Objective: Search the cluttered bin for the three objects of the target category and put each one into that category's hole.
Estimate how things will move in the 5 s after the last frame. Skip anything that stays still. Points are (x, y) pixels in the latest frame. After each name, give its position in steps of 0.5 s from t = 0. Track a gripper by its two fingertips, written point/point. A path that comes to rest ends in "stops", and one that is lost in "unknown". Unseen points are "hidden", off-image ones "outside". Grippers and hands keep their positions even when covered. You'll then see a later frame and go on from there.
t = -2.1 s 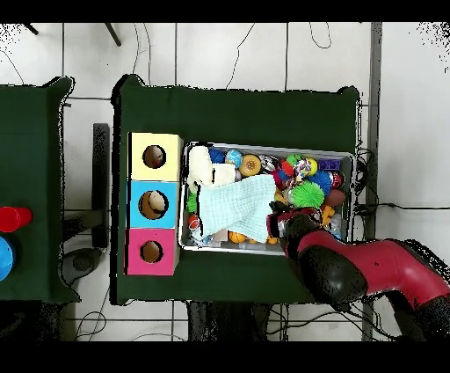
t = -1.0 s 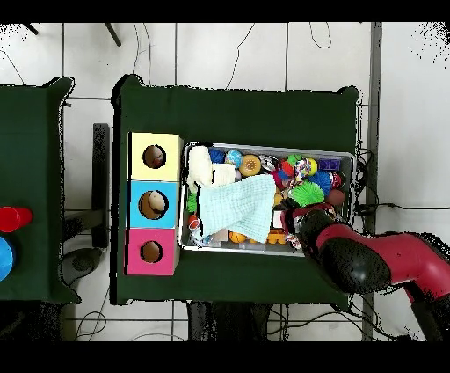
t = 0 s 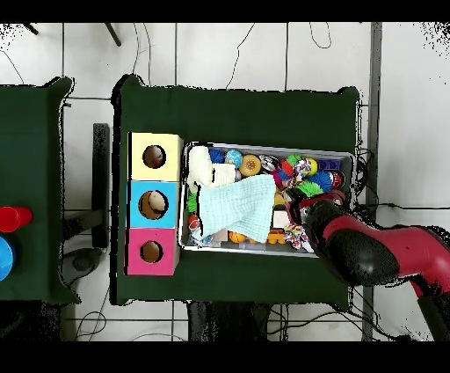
gripper: (298, 188)/(298, 188) (298, 189)/(298, 189) (297, 193)/(297, 193) (305, 199)/(305, 199) (314, 208)/(314, 208) (310, 217)/(310, 217) (306, 224)/(306, 224) (301, 229)/(315, 224) (301, 230)/(315, 224) (299, 233)/(312, 227) (297, 238)/(310, 232)

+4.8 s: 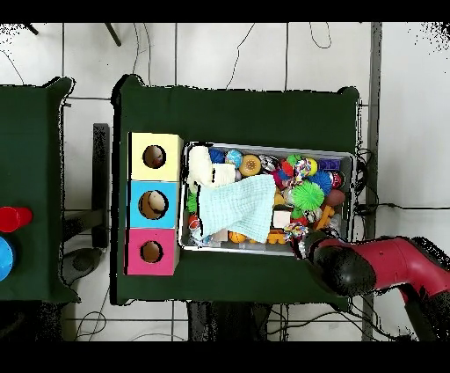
gripper: (297, 234)/(311, 229) (298, 239)/(311, 234) (296, 244)/(309, 238) (291, 243)/(303, 236) (284, 240)/(296, 234) (281, 237)/(292, 230) (281, 230)/(293, 223) (285, 221)/(297, 214) (285, 218)/(296, 210) (290, 219)/(301, 211) (295, 222)/(306, 214)

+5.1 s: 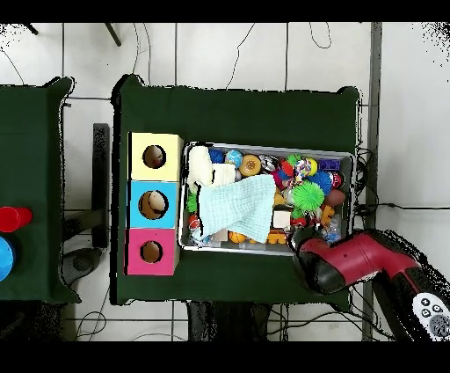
multicolored rope ball: hidden (297, 237) (297, 239) (297, 240) (296, 241) (293, 235) (282, 226) (267, 214) (252, 205) (227, 198) (200, 193)
gripper: (296, 223)/(306, 215) (290, 231)/(301, 223) (287, 234)/(297, 227) (292, 233)/(293, 232) (291, 232)/(291, 232) (292, 229)/(292, 229) (285, 219)/(285, 219) (271, 207)/(271, 206) (257, 196)/(258, 196) (234, 190)/(235, 190) (205, 184)/(205, 184)

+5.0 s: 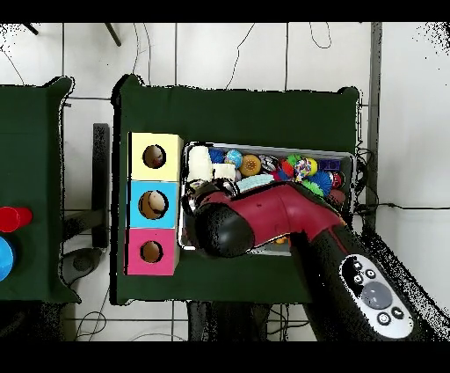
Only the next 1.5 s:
multicolored rope ball: (200, 193) (170, 191) (153, 190) (154, 179)
gripper: (193, 182)/(194, 182) (164, 184)/(165, 184) (153, 178)/(153, 178) (159, 167)/(160, 167)

